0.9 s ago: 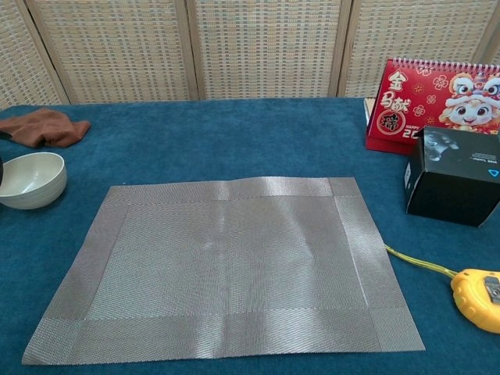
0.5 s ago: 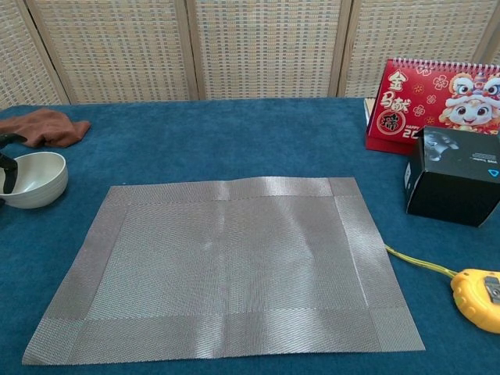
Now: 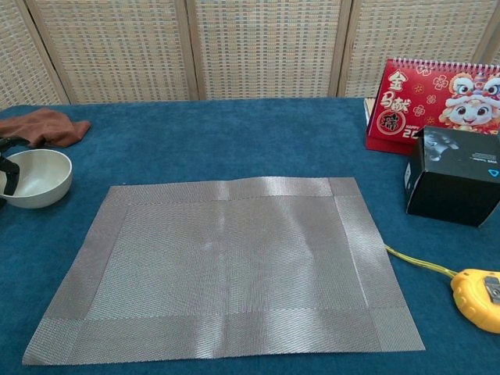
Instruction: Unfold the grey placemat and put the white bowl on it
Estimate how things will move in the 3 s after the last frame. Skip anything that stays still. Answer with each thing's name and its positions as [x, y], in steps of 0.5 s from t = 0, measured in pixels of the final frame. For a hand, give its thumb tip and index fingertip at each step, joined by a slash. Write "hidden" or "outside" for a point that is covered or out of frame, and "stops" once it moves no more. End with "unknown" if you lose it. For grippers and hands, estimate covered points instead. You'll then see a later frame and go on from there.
white bowl: [34, 178] [40, 165] [98, 162] [180, 192] [219, 214] [219, 223] [219, 223]
five-fingered robot hand: [4, 202]/[9, 193] [9, 187]/[13, 178] [64, 185]/[70, 178] [145, 214]/[150, 208] [179, 236]/[191, 218] [131, 235]/[166, 169] outside

